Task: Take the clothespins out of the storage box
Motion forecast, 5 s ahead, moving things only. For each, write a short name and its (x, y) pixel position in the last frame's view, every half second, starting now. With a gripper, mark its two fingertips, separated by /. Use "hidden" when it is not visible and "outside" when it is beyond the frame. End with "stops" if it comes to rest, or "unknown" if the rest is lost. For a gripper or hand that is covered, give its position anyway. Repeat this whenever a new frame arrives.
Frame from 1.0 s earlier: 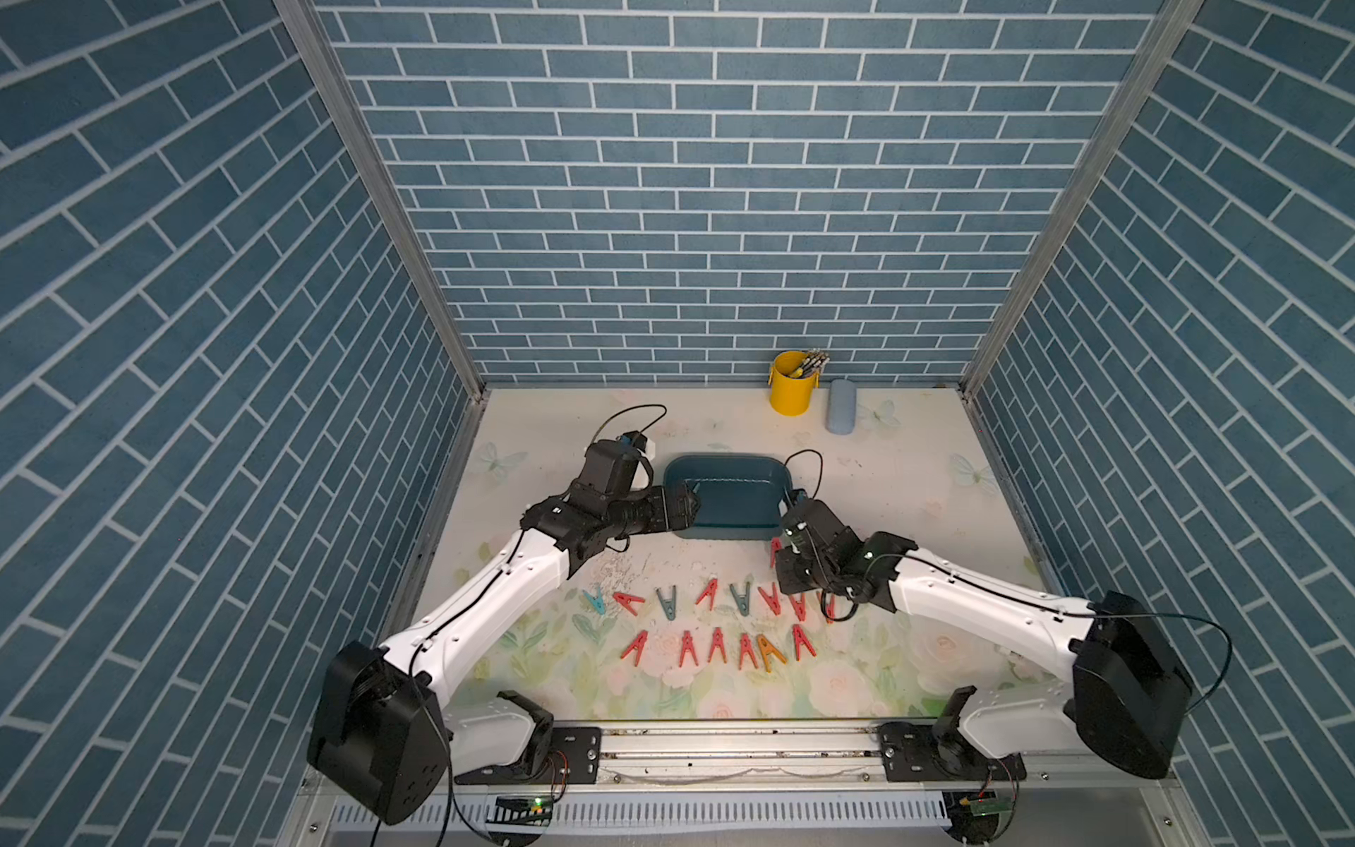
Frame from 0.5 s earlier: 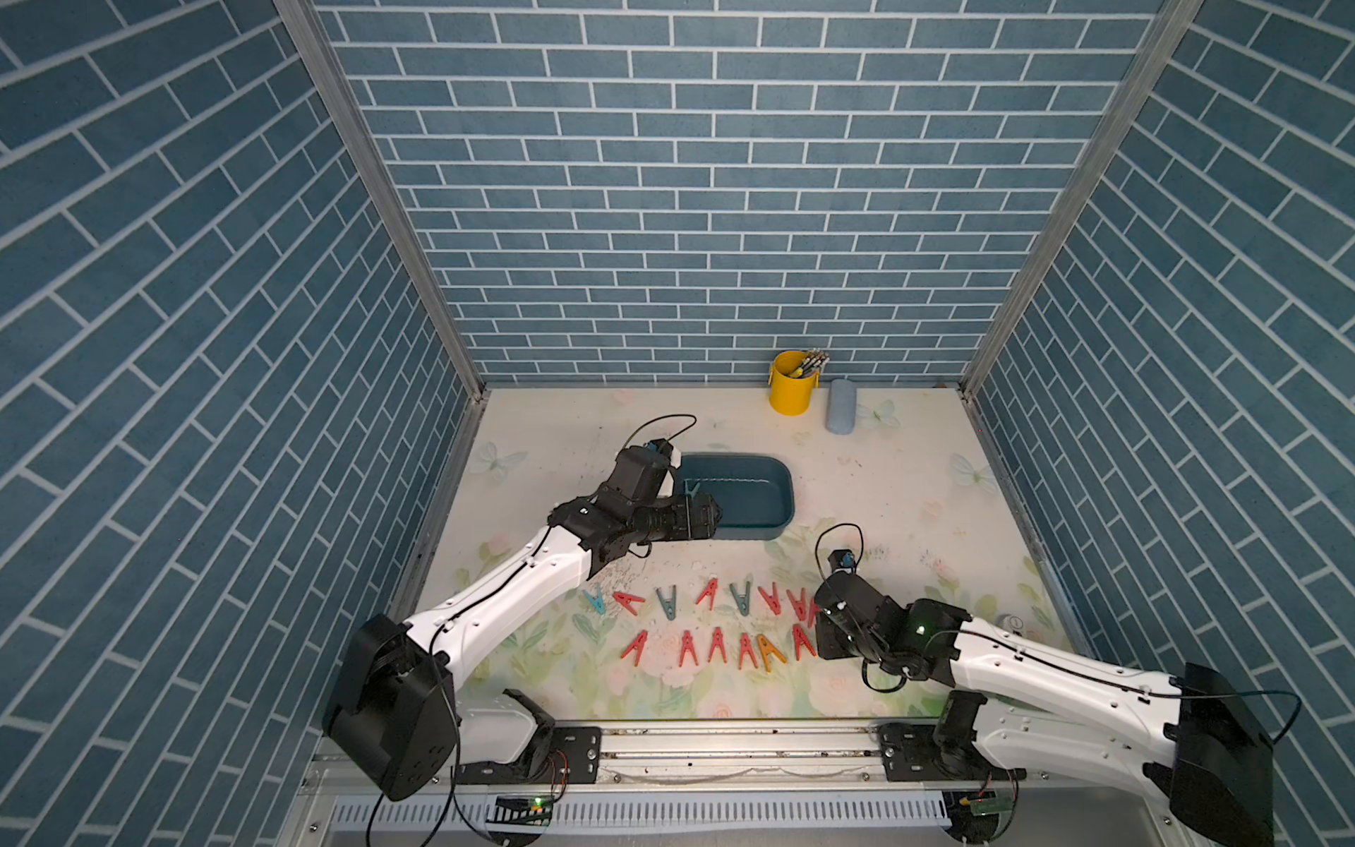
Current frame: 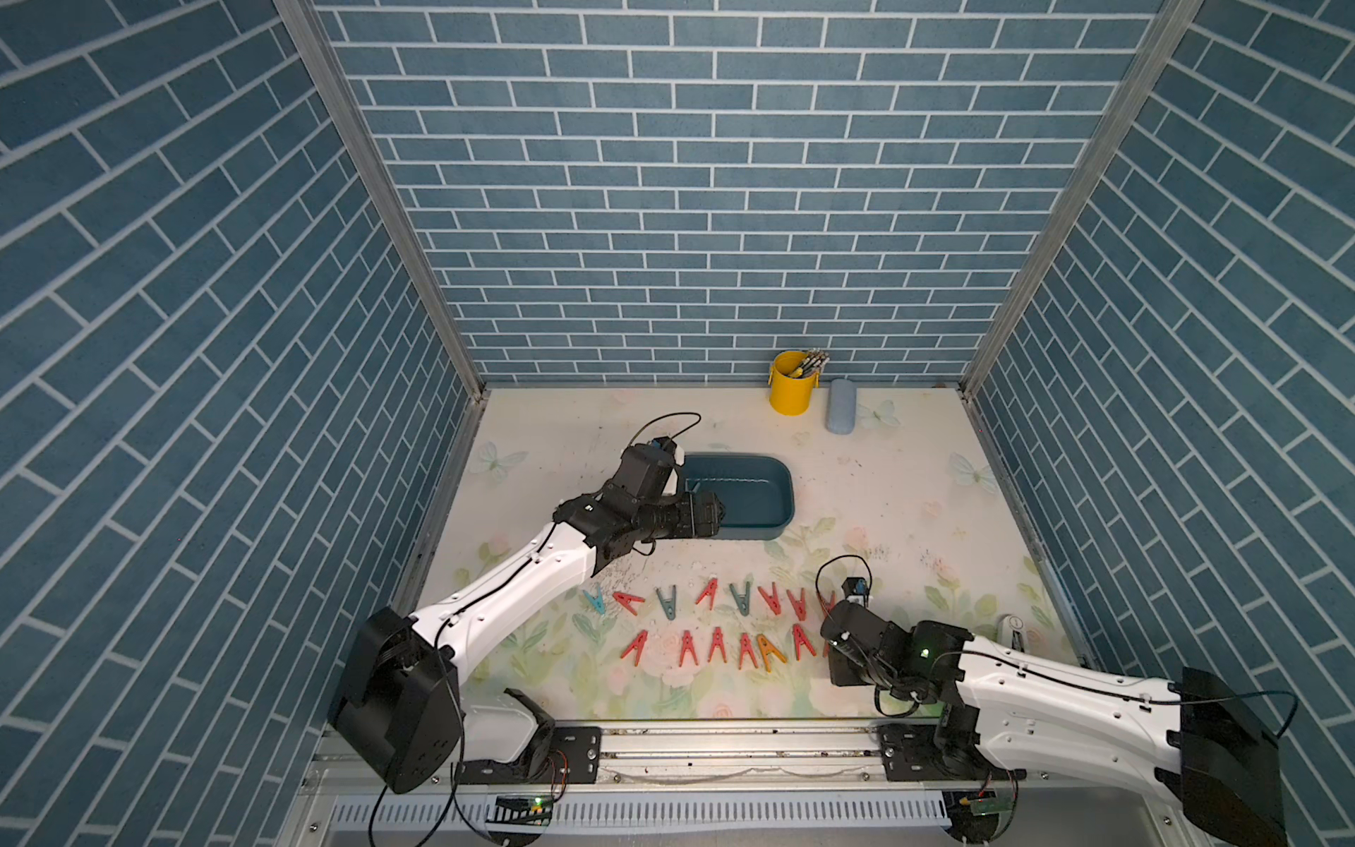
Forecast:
robot's left gripper: (677, 515)/(725, 511) (675, 512)/(724, 508) (681, 499)/(722, 497) (704, 478)/(717, 479) (698, 480)/(707, 482) (692, 486)/(702, 488) (697, 486)/(699, 486) (676, 483)/(680, 483) (653, 566)/(656, 566) (670, 630)/(673, 630) (665, 638)/(672, 637)
robot's right gripper: (837, 657)/(839, 657) (831, 659)/(846, 659) (800, 607)/(831, 606) (771, 543)/(824, 541) (771, 519)/(823, 518) (771, 517)/(822, 516) (770, 517)/(820, 516) (751, 520)/(798, 516) (734, 520)/(778, 513) stops

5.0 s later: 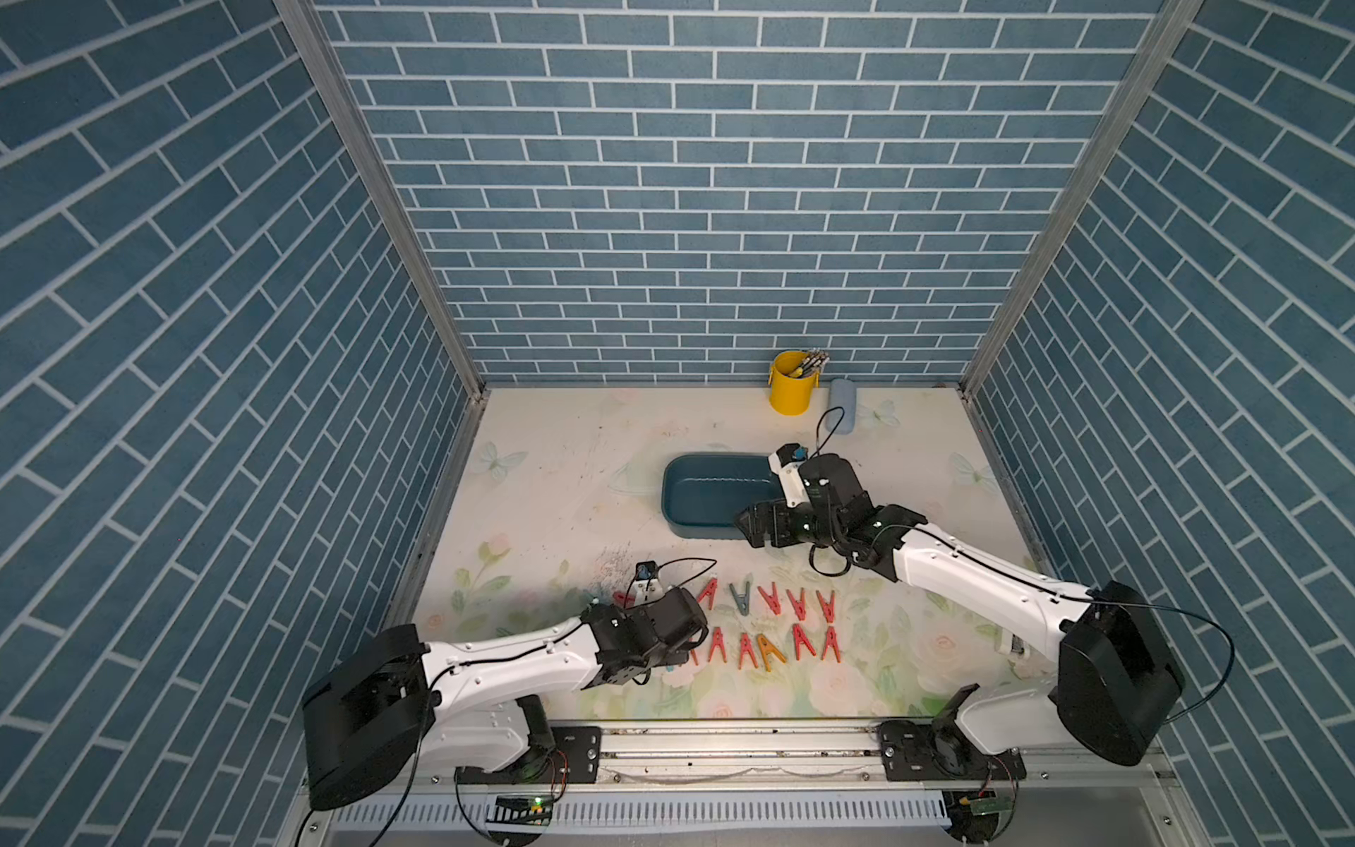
robot's left gripper: (665, 638)/(672, 637) (652, 632)/(677, 631) (655, 565)/(712, 559) (632, 530)/(686, 520) (624, 504)/(677, 496) (634, 496)/(683, 489) (633, 497)/(682, 489) (634, 489)/(684, 481) (572, 473)/(623, 455) (495, 523)/(546, 499) (490, 513)/(541, 493)
robot's right gripper: (736, 519)/(779, 511) (753, 506)/(800, 503) (779, 487)/(805, 488) (782, 490)/(785, 490) (781, 488)/(784, 488) (783, 513)/(785, 514) (793, 503)/(796, 503) (783, 497)/(798, 499) (804, 456)/(855, 461) (884, 491)/(941, 501) (903, 498)/(960, 507)

